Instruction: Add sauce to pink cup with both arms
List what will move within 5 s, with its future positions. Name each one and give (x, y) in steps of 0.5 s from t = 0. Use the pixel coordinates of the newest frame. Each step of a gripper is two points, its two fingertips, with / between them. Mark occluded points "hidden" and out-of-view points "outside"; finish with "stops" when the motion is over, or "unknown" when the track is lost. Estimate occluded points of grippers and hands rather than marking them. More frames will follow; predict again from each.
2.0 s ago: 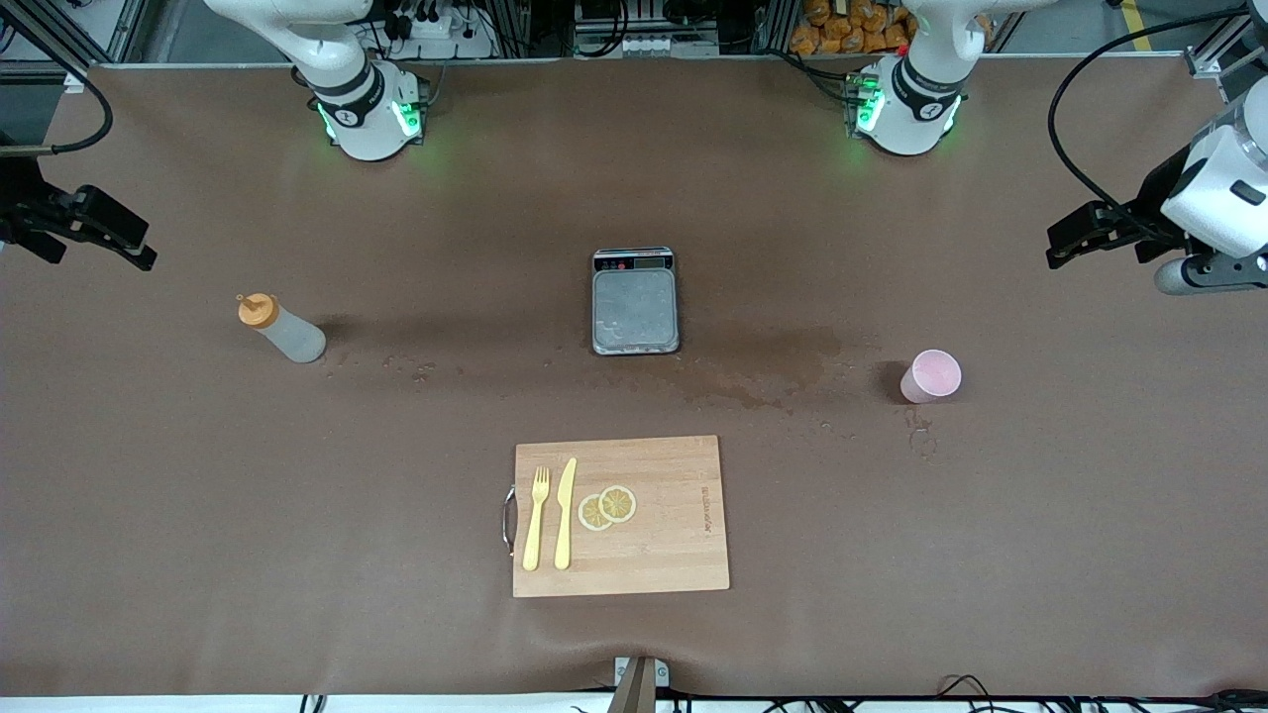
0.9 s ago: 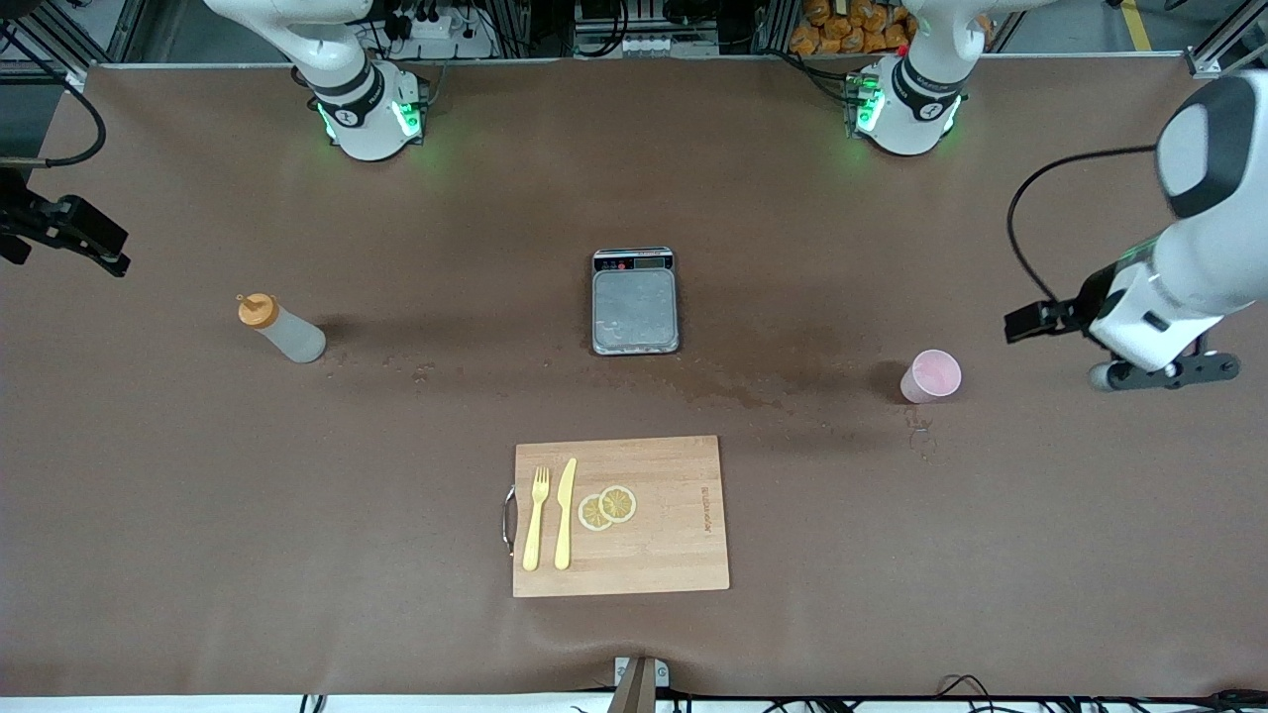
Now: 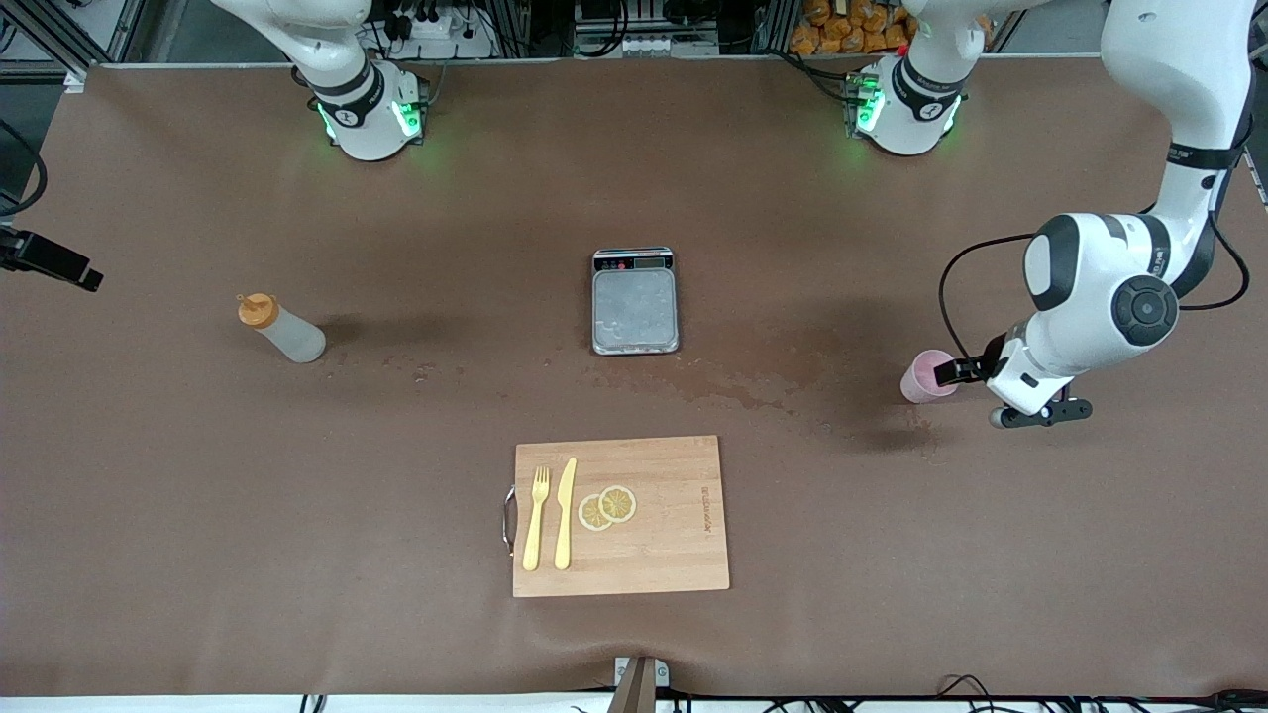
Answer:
pink cup: (931, 376) (931, 376) (908, 373) (828, 349) (713, 305) (653, 293) (627, 299) stops
robot's left gripper: (942, 381)/(991, 375) (943, 378)/(963, 375) (946, 378)/(947, 378) (846, 349)/(848, 349) (731, 293)/(733, 293) (675, 286)/(676, 286) (646, 284)/(647, 284) (647, 295)/(648, 295) (638, 304)/(660, 299) (642, 321)/(698, 306) (765, 357)/(827, 335)
robot's right gripper: (18, 264)/(94, 283) (36, 269)/(95, 294) (68, 285)/(100, 322) (125, 307)/(146, 348) (186, 325)/(191, 369) (229, 324)/(237, 368) (255, 315)/(266, 358) (271, 310)/(284, 352) (286, 312)/(296, 342) (279, 317)/(286, 336) (272, 310)/(286, 333)

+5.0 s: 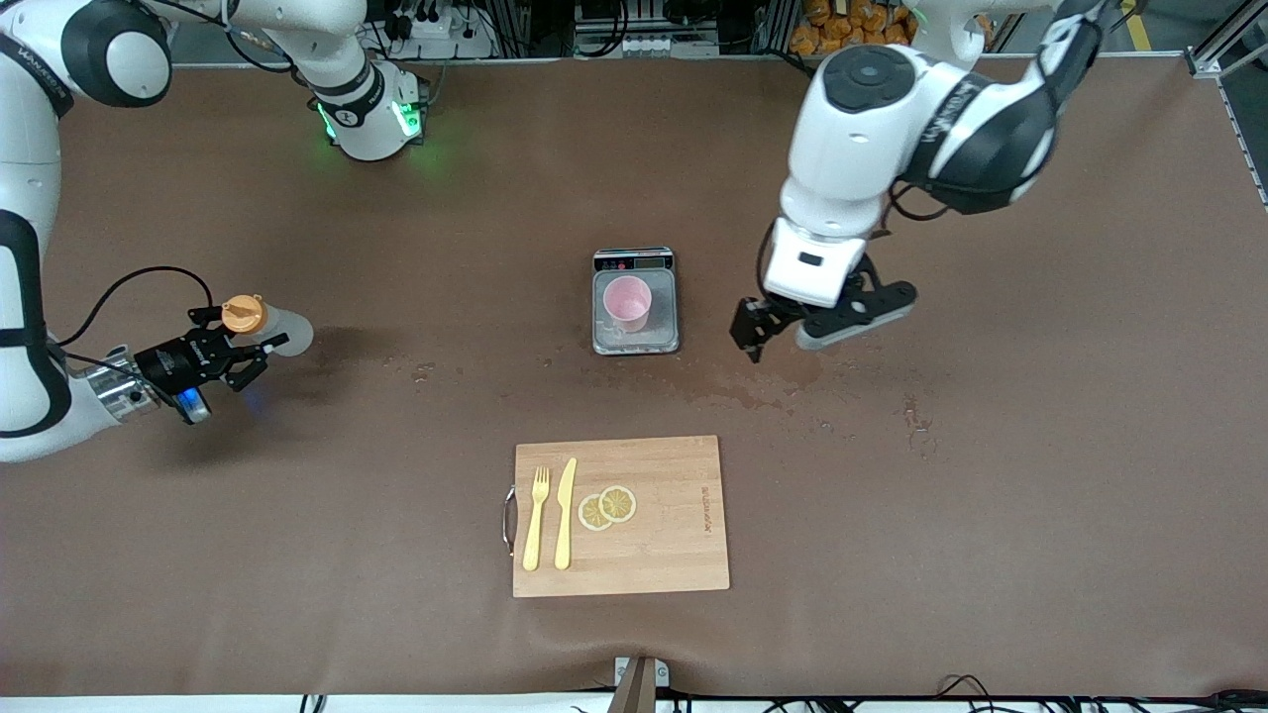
sauce bottle with orange cap: (269, 325) (285, 320) (333, 307) (398, 297) (464, 291) (502, 287) (530, 285) (545, 285) (551, 284) (549, 282) (510, 276)
robot's left gripper: (757, 356)/(819, 333) (866, 365)/(935, 348) (1024, 311)/(1103, 304) (1073, 270)/(1154, 265) (1085, 269)/(1166, 266) (1093, 268)/(1176, 265) (1092, 266)/(1174, 262) (1089, 266)/(1171, 263) stops
robot's right gripper: (273, 311)/(286, 334) (283, 303)/(302, 328) (333, 283)/(353, 309) (396, 272)/(411, 299) (452, 267)/(460, 293) (486, 263)/(489, 289) (512, 261)/(512, 286) (525, 255)/(523, 280) (529, 253)/(526, 277) (526, 256)/(523, 277) (492, 259)/(493, 280)

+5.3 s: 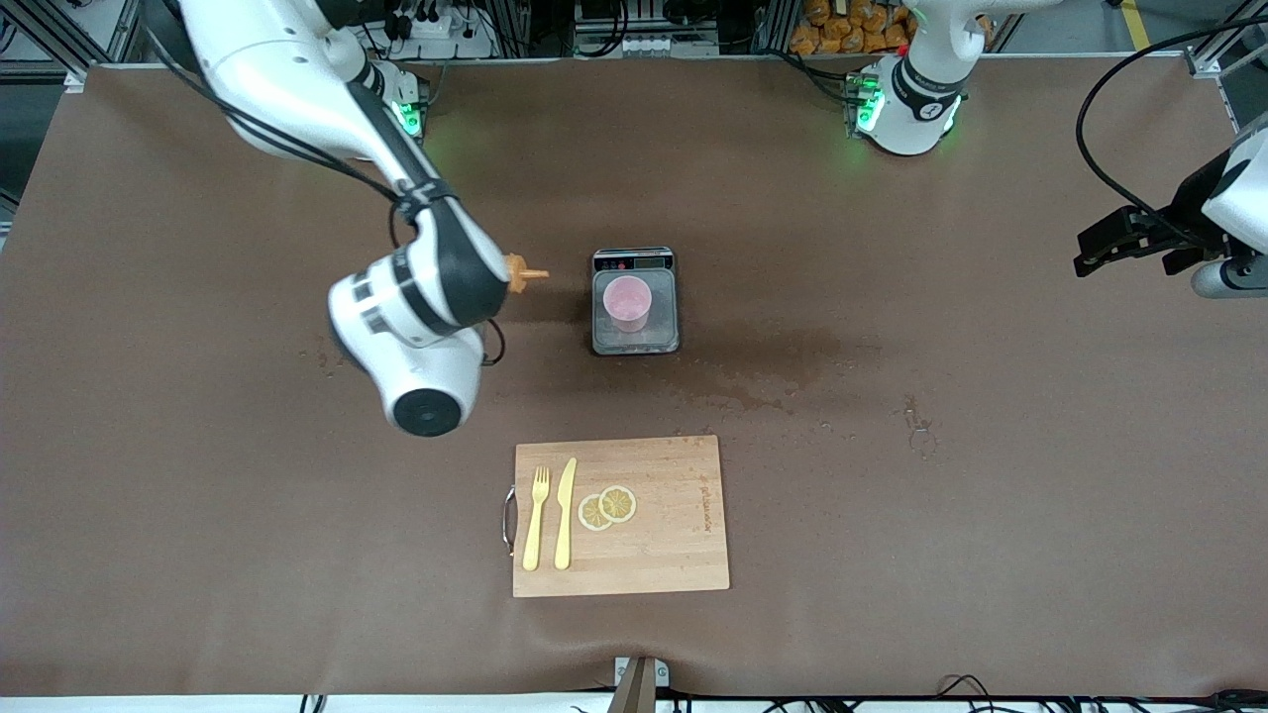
sauce bottle with orange cap: (485, 273) (409, 273) (322, 281) (293, 290) (265, 300) (263, 314) (272, 322) stops
robot's right gripper: (464, 257)/(469, 279) (391, 258)/(404, 279) (320, 265)/(339, 285) (276, 273)/(296, 291) (257, 287)/(278, 302) (263, 307)/(278, 319) (276, 314)/(288, 323) (273, 317)/(285, 328) (269, 314)/(286, 330) (251, 310)/(281, 340) (214, 298)/(251, 334)

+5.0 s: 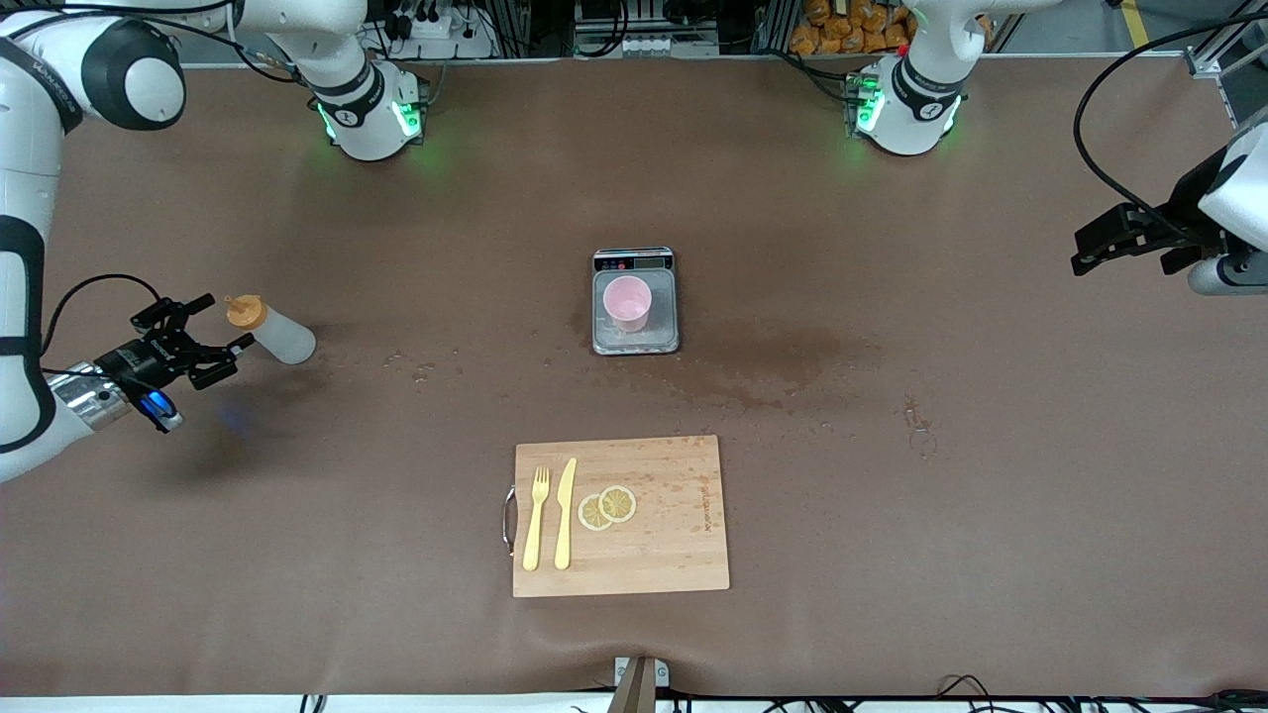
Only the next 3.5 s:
robot's right gripper: (213, 298)/(250, 334) (180, 283)/(224, 320) (184, 277)/(244, 310) (172, 288)/(232, 319) (188, 279)/(247, 303) (177, 286)/(246, 297) (158, 302)/(228, 304) (122, 298)/(196, 300)

